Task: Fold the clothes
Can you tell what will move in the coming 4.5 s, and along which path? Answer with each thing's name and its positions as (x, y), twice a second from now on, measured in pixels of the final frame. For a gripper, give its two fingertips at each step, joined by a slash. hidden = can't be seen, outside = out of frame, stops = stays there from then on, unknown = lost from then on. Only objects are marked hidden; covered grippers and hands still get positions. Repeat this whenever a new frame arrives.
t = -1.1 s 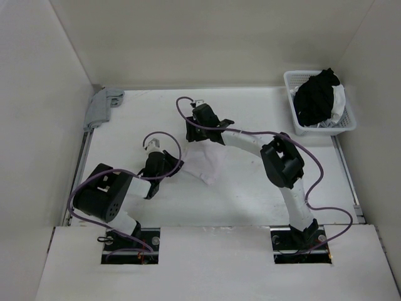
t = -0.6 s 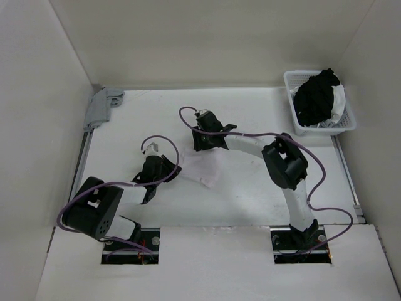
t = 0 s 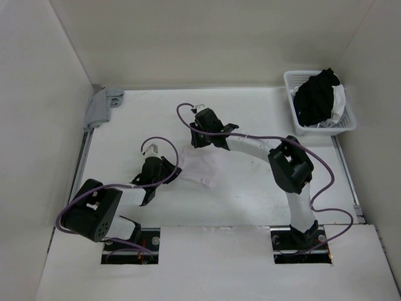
robot's left gripper: (179, 170)/(180, 169) (179, 170)/(180, 169) (178, 170)/(179, 169) (175, 169)/(178, 167) (184, 154)/(187, 152) (190, 149)/(192, 148) (191, 150)/(195, 147) (180, 152)/(187, 149) (158, 156)/(170, 150) (152, 164)/(164, 157)
robot's right gripper: (193, 143)/(196, 142) (193, 151)/(194, 150) (195, 142)/(195, 142) (199, 142)/(203, 142) (209, 149)/(209, 149) (212, 166)/(212, 166) (211, 160)/(212, 160) (217, 152)/(219, 153) (222, 135)/(229, 138) (251, 148)/(260, 152)

